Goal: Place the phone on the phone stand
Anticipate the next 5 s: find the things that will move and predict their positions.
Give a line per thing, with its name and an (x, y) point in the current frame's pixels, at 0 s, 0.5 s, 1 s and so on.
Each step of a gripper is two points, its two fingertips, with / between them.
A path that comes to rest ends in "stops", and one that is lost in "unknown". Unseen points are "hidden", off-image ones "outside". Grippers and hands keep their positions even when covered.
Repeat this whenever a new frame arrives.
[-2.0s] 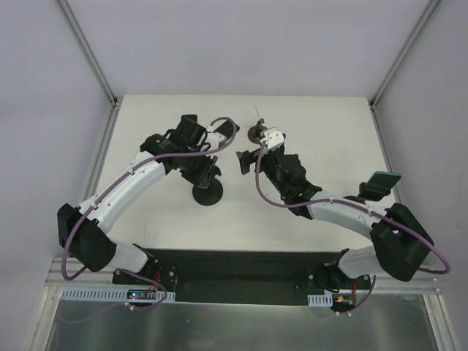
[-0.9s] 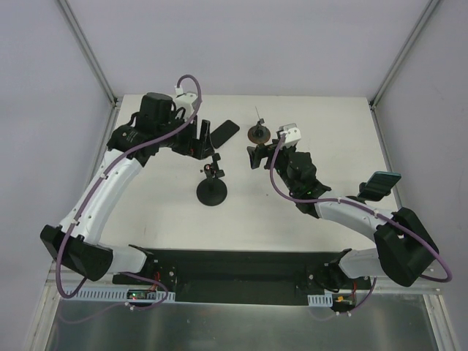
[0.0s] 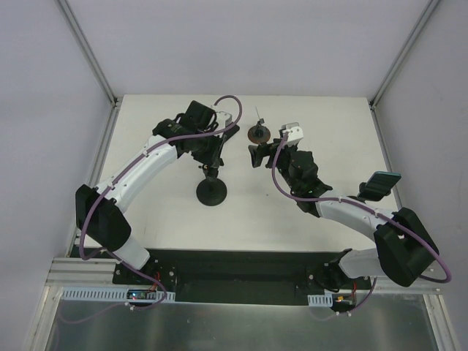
black phone with silver edge: hidden (189, 128) (189, 128) (189, 128) (188, 128) (187, 128) (178, 151) (176, 163) (177, 164) (176, 169) (190, 164)
robot's left gripper: (214, 162)/(218, 164) (188, 141)/(213, 146) (171, 128)/(195, 123) (174, 130)/(197, 129) (177, 138)/(199, 139) (179, 136)/(195, 137) (172, 159)/(187, 160) (165, 166)/(189, 166) (169, 164)/(187, 164) (171, 168)/(185, 168) (168, 150)/(184, 152)
robot's right gripper: (250, 145)/(273, 139) (250, 145)/(273, 139) (254, 145)/(278, 139) (253, 146)/(276, 140) (253, 147)/(276, 140) (253, 147)/(276, 140) (253, 146)/(276, 139) (254, 147)/(276, 140) (253, 147)/(276, 140) (252, 149)/(274, 143) (242, 142)/(264, 136)

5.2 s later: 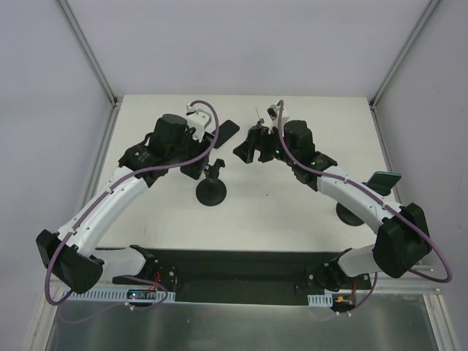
black phone with silver edge: (197, 161) (202, 162) (206, 165) (207, 165) (218, 161) (232, 155) (234, 158) (232, 166) (225, 178) (222, 176) (218, 167)
robot's left gripper: (189, 149)/(205, 158) (198, 147)/(213, 160) (190, 152)/(204, 166) (186, 158)/(199, 173) (185, 151)/(212, 163) (216, 155)/(224, 158) (231, 151)/(231, 152) (223, 161)/(224, 163) (220, 177)/(221, 179) (224, 166)/(226, 172) (226, 158)/(226, 160)
robot's right gripper: (234, 150)/(253, 146) (226, 146)/(238, 146) (214, 135)/(225, 133) (198, 159)/(199, 158) (224, 159)/(224, 159) (248, 152)/(248, 152) (249, 153)/(251, 147) (245, 175)/(249, 152) (235, 192)/(234, 183) (229, 185)/(229, 184) (226, 180)/(225, 173)

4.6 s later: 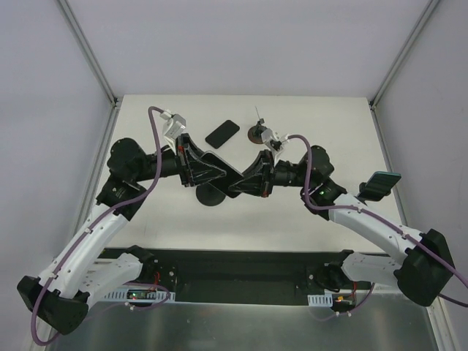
black phone with silver edge: (221, 174) (208, 166) (183, 165) (178, 168) (183, 172) (200, 174) (225, 173) (229, 171) (224, 170) hidden (211, 162)
robot's left gripper: (226, 166)/(227, 171) (223, 157)/(223, 158) (176, 151)/(178, 152) (180, 159)/(182, 159) (184, 164)/(186, 164) (199, 162)/(201, 163) (235, 169)/(235, 170) (235, 166)/(235, 168) (231, 167)/(231, 169) (218, 167)/(219, 168) (218, 160)/(219, 161)
robot's right gripper: (228, 185)/(228, 184) (224, 180)/(226, 163) (227, 171)/(234, 162) (223, 167)/(228, 161) (219, 165)/(222, 161) (219, 163)/(219, 162) (218, 164)/(218, 164) (218, 165)/(219, 165) (218, 166)/(219, 166) (223, 169)/(223, 169) (219, 191)/(240, 181)

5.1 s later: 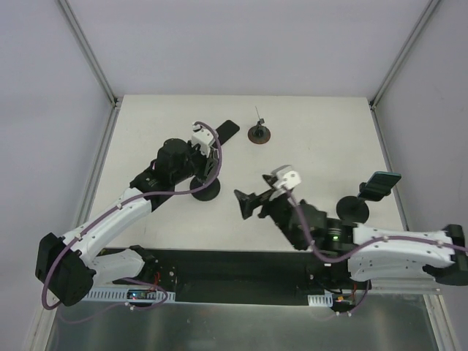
black round-base phone stand: (205, 181) (265, 197) (299, 190) (317, 191) (320, 195) stops
black phone with silver edge: (211, 162) (265, 180) (302, 176) (322, 179) (327, 184) (327, 186) hidden hidden hidden hidden (327, 186)
robot's left gripper: (216, 159)/(218, 161) (277, 175)/(277, 176) (330, 171)/(330, 172) (337, 179)/(337, 180) (338, 171)/(341, 187) (263, 149)/(276, 165) (173, 183)/(195, 184) (186, 188)/(209, 190) (195, 182)/(217, 187) (200, 171)/(222, 179) (202, 179)/(221, 187)
robot's right gripper: (235, 190)/(261, 176) (304, 194)/(332, 178) (315, 200)/(342, 184) (320, 199)/(347, 184) (320, 198)/(348, 183) (284, 181)/(314, 165) (247, 125)/(275, 119) (243, 120)/(262, 116) (258, 111)/(270, 109) (259, 119)/(259, 119) (265, 161)/(265, 161)

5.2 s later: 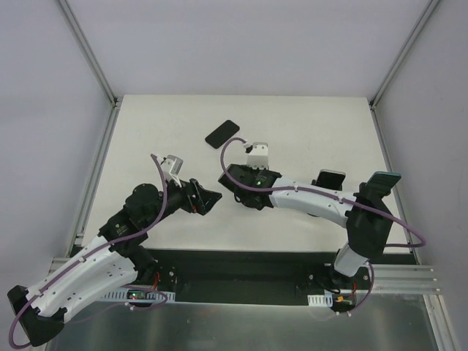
phone stand with brown base: hidden hidden (254, 195) (255, 194) (259, 191) (268, 196) stops
robot's left gripper: (202, 185)/(221, 193) (195, 186)/(215, 191) (229, 169)/(248, 173) (253, 178)/(262, 181) (260, 179)/(261, 179) (274, 185)/(274, 185) (274, 184)/(275, 185) (276, 172)/(277, 192) (246, 138)/(257, 160) (198, 126)/(218, 125) (198, 129)/(216, 124)
robot's right gripper: (260, 178)/(261, 179) (242, 178)/(269, 175) (283, 112)/(313, 118) (317, 132)/(347, 138) (311, 135)/(341, 138) (309, 135)/(339, 138) (313, 135)/(343, 139) (313, 134)/(343, 138) (308, 135)/(338, 137) (304, 136)/(333, 137) (303, 136)/(332, 137)

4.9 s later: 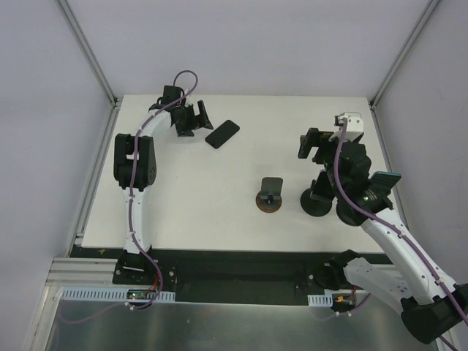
all-black phone: (222, 134) (222, 134) (224, 137) (224, 137) (224, 138) (213, 160) (211, 165) (210, 165) (207, 176) (206, 177) (211, 169)
robot's left gripper: (196, 134)/(213, 127) (207, 132)/(224, 127) (212, 139)/(233, 142) (213, 141)/(229, 146) (213, 143)/(227, 148) (201, 168)/(216, 173) (200, 165)/(220, 173) (202, 168)/(216, 174) (198, 179)/(213, 183) (198, 183)/(212, 187) (202, 171)/(217, 177)
robot's right gripper: (303, 136)/(332, 137) (299, 136)/(328, 136) (299, 136)/(327, 137) (299, 135)/(327, 136) (293, 136)/(321, 136) (267, 142)/(291, 139) (260, 143)/(283, 138) (254, 136)/(278, 132) (251, 137)/(274, 136) (242, 145)/(263, 146) (217, 153)/(231, 155)

